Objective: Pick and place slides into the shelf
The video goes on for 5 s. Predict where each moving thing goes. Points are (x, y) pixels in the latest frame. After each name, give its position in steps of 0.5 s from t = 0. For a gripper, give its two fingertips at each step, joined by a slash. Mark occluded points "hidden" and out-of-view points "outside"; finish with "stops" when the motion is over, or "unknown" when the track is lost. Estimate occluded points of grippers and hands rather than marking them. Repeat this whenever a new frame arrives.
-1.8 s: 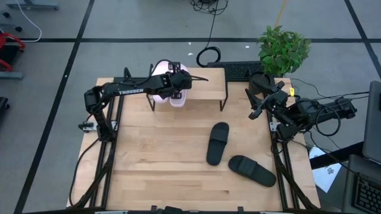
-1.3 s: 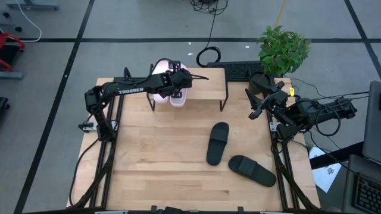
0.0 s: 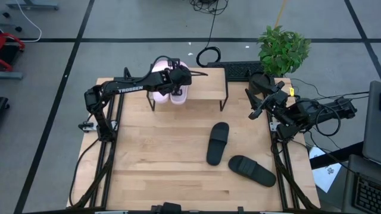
robot's left gripper: (180, 72)/(180, 72) (179, 72)/(179, 72) (178, 71)/(179, 73) (178, 70)/(178, 73) (178, 69)/(178, 73) (179, 71)/(179, 74) (181, 73)/(181, 76) (181, 73)/(181, 77) (180, 88)/(181, 92) (166, 111)/(168, 115) (171, 133)/(172, 137)
robot's right gripper: (246, 89)/(252, 82) (246, 89)/(252, 82) (246, 89)/(252, 82) (246, 89)/(252, 82) (246, 89)/(252, 82) (246, 89)/(252, 82) (246, 89)/(252, 82) (246, 89)/(252, 82) (242, 94)/(248, 86) (222, 132)/(221, 124) (224, 155)/(224, 147)

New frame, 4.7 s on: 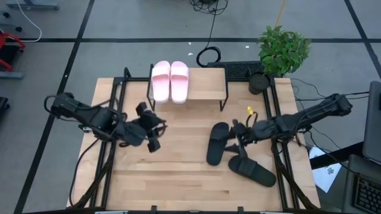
black slide sandal: (217, 143) (217, 143) (217, 143) (218, 143) (218, 143) (217, 144) (214, 144) (207, 113) (203, 85) (202, 82) (200, 80)
robot's left gripper: (167, 121)/(168, 126) (173, 135)/(175, 139) (175, 136)/(177, 140) (175, 136)/(177, 139) (175, 136)/(177, 139) (175, 138)/(177, 141) (169, 138)/(171, 141) (159, 135)/(161, 139) (157, 128)/(159, 132) (153, 121)/(155, 124) (153, 116)/(155, 120)
robot's right gripper: (221, 149)/(219, 141) (224, 153)/(224, 145) (224, 149)/(225, 140) (222, 144)/(223, 136) (223, 140)/(224, 135) (223, 136)/(223, 136) (215, 138)/(215, 137) (212, 100)/(212, 100) (209, 73)/(209, 73) (202, 74)/(202, 74) (204, 70)/(204, 70)

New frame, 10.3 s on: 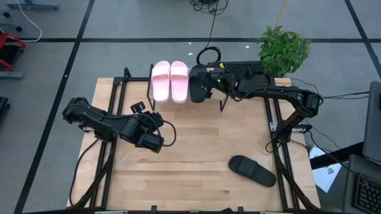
robot's left gripper: (153, 114)/(155, 118) (153, 114)/(155, 118) (154, 114)/(155, 118) (154, 114)/(155, 118) (154, 114)/(155, 118) (154, 114)/(156, 118) (153, 116)/(155, 119) (153, 119)/(155, 122) (154, 122)/(157, 125) stops
robot's right gripper: (202, 75)/(202, 75) (202, 75)/(202, 75) (200, 77)/(200, 77) (200, 79)/(200, 77) (199, 81)/(200, 77) (199, 82)/(201, 76) (214, 98)/(215, 91) (248, 155)/(245, 148) (261, 169)/(256, 164) (254, 167)/(250, 162) (251, 163)/(250, 162)

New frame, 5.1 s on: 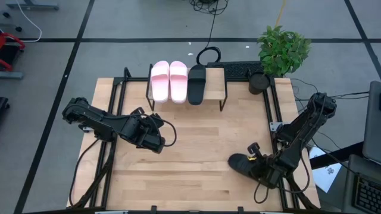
black slide sandal: (251, 169) (245, 150) (222, 102) (219, 74) (218, 71) (214, 77) (214, 76) (214, 74) (214, 75) (214, 80) (215, 80)
robot's left gripper: (154, 123)/(156, 126) (155, 123)/(157, 126) (152, 118)/(154, 122) (153, 109)/(154, 112) (151, 102)/(153, 105) stops
robot's right gripper: (251, 162)/(251, 162) (244, 137)/(244, 137) (226, 89)/(226, 89) (223, 68)/(223, 68) (225, 63)/(225, 63) (222, 67)/(222, 67) (220, 68)/(220, 68) (222, 65)/(222, 65) (222, 67)/(222, 67) (221, 71)/(221, 71) (221, 71)/(221, 71)

